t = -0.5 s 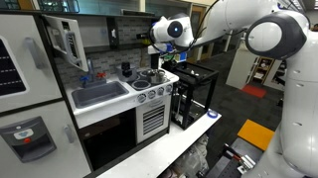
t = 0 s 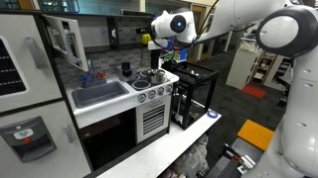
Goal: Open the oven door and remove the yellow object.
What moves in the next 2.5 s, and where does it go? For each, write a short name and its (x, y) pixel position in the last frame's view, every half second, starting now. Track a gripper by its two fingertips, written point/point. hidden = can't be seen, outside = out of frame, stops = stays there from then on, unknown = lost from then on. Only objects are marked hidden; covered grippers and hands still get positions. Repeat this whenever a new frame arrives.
gripper: (151, 32)/(138, 33) (161, 31)/(147, 32) (172, 35)/(158, 36) (176, 42)/(163, 41) (194, 36)/(182, 32) (204, 33)/(192, 30)

